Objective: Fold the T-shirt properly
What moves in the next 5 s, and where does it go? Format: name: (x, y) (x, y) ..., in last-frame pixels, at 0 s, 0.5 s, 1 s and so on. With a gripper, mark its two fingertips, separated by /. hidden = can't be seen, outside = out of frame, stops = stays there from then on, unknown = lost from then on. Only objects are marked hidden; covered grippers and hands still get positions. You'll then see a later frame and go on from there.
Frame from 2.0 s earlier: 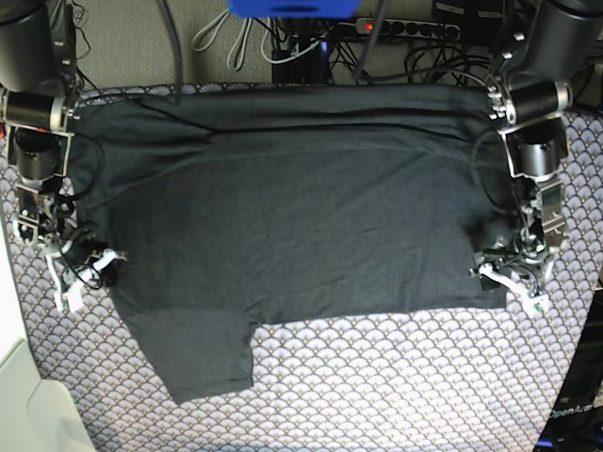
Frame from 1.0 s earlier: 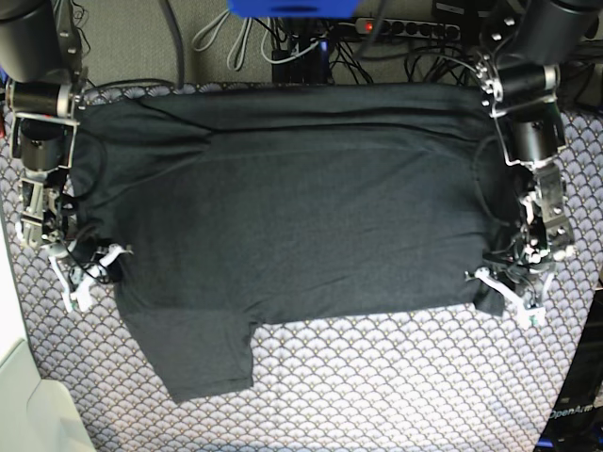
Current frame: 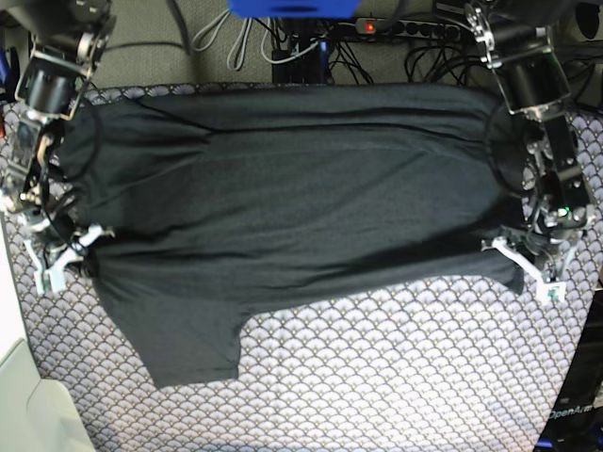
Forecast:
dark grey T-shirt: (279, 204) (278, 186) (279, 183) (280, 184) (277, 175) (275, 171) (274, 166) (275, 163) stops
robot's left gripper: (521, 264)/(520, 264) (522, 243)/(521, 243) (545, 235)/(543, 235) (550, 244)/(549, 244) (546, 226)/(545, 226) (532, 204)/(531, 204) (532, 202)/(531, 202) (537, 206)/(535, 206) (533, 197)/(532, 197) (531, 192)/(530, 192) (536, 173)/(519, 175)
robot's right gripper: (97, 273)/(95, 273) (71, 255)/(69, 255) (72, 235)/(70, 235) (67, 266)/(65, 266) (71, 231)/(69, 231) (71, 211)/(69, 211) (61, 197)/(59, 197) (60, 190)/(58, 190) (66, 169)/(63, 170) (71, 157)/(69, 157) (73, 157)/(67, 157)

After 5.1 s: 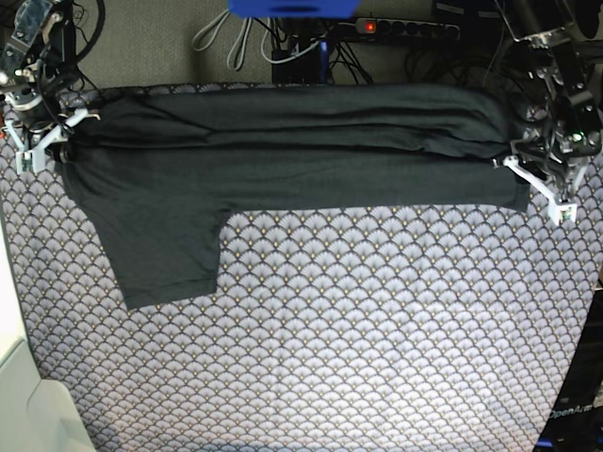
robot's left gripper: (538, 175)/(520, 178) (539, 164)/(521, 166) (536, 154)/(518, 156) (537, 149)/(519, 151) (539, 148)/(521, 149) (539, 148)/(521, 149) (538, 147)/(520, 149) (538, 146)/(519, 147) (538, 147)/(519, 148) (539, 154)/(521, 156) (539, 152)/(520, 153)
robot's right gripper: (74, 157)/(66, 157) (49, 171)/(40, 171) (71, 234)/(62, 236) (102, 291)/(93, 292) (127, 287)/(118, 288) (130, 276)/(121, 276) (124, 281)/(116, 282) (132, 272)/(124, 272) (131, 268)/(130, 268) (131, 278)/(129, 278) (134, 283)/(113, 287)

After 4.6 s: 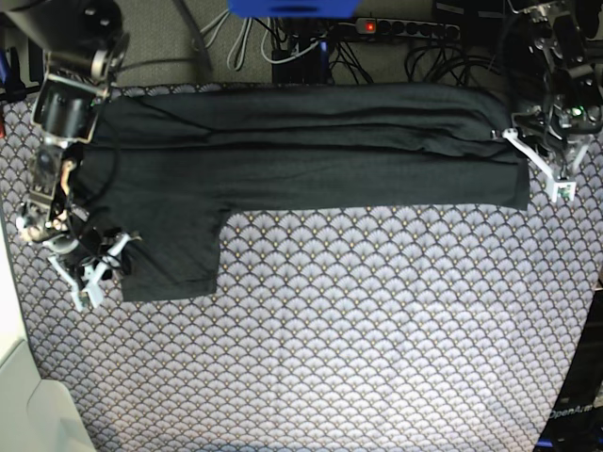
dark grey T-shirt: (275, 160) (275, 160) (275, 160) (276, 159) (283, 154) (290, 148) (292, 143) stops
robot's left gripper: (539, 151)/(521, 153) (538, 152)/(520, 153) (538, 152)/(520, 154) (538, 153)/(520, 155) (539, 155)/(520, 157) (555, 159)/(537, 162) (561, 161)/(543, 163) (562, 162)/(545, 164) (552, 165)/(534, 164) (547, 174)/(522, 178) (529, 158)/(503, 163)
robot's right gripper: (130, 270)/(117, 273) (133, 275)/(112, 278) (137, 263)/(117, 266) (118, 267)/(116, 267) (93, 238)/(92, 238) (102, 166)/(101, 167) (79, 148)/(78, 148) (92, 130)/(91, 130) (106, 129)/(84, 131) stops

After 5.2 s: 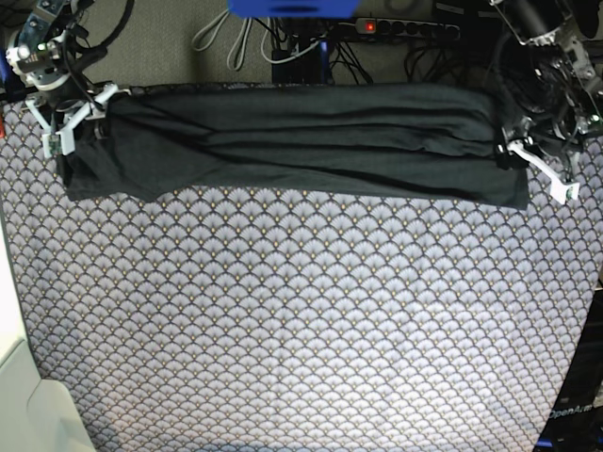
dark grey T-shirt: (293, 141) (292, 141) (283, 143) (256, 141) (238, 141) (227, 142) (219, 142) (219, 142) (219, 142) (215, 141) (214, 140)
robot's left gripper: (526, 155)/(500, 161) (511, 157)/(508, 158) (499, 194)/(495, 194) (368, 175)/(363, 173) (291, 180)/(286, 180) (260, 179)/(255, 178) (236, 169)/(231, 168) (253, 189)/(205, 175) (268, 190)/(267, 189) (280, 166)/(278, 165) (237, 162)/(236, 161)
robot's right gripper: (107, 132)/(85, 134) (107, 132)/(85, 134) (107, 139)/(85, 141) (99, 147)/(77, 150) (97, 148)/(75, 151) (95, 149)/(72, 152) stops

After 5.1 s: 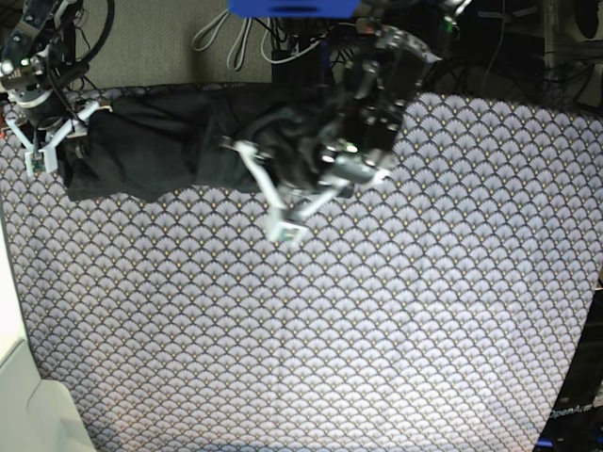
robot's left gripper: (257, 175)/(256, 175) (327, 174)/(325, 174) (361, 192)/(359, 192) (359, 192)/(358, 192) (359, 192)/(358, 192) (361, 193)/(359, 193) (361, 213)/(353, 213) (374, 210)/(327, 212) (378, 207)/(331, 208) (378, 207)/(331, 208) (393, 209)/(347, 213)
robot's right gripper: (89, 150)/(67, 154) (94, 174)/(70, 180) (205, 145)/(182, 160) (280, 123)/(264, 140) (259, 100)/(250, 110) (181, 119)/(170, 128) (77, 172)/(60, 176) (82, 159)/(51, 165) (94, 152)/(60, 156) (101, 154)/(68, 157) (92, 161)/(83, 162)

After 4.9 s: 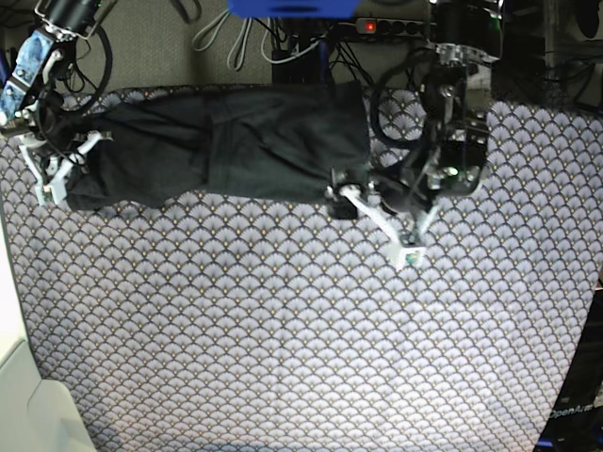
dark grey T-shirt: (221, 145) (231, 146) (248, 147) (274, 150) (289, 148) stops
robot's left gripper: (382, 208)/(335, 210) (412, 197)/(367, 202) (421, 196)/(375, 200) (496, 171)/(454, 183) (517, 153)/(477, 168) (518, 161)/(477, 175) (519, 161)/(478, 174) (566, 154)/(529, 170) (445, 196)/(411, 206) (371, 165)/(342, 180) (350, 165)/(317, 176)
robot's right gripper: (97, 159)/(87, 159) (99, 161)/(90, 162) (147, 184)/(137, 188) (256, 157)/(247, 164) (331, 171)/(322, 180) (333, 160)/(324, 169) (358, 153)/(338, 174) (261, 177)/(241, 195) (166, 190)/(144, 201) stops

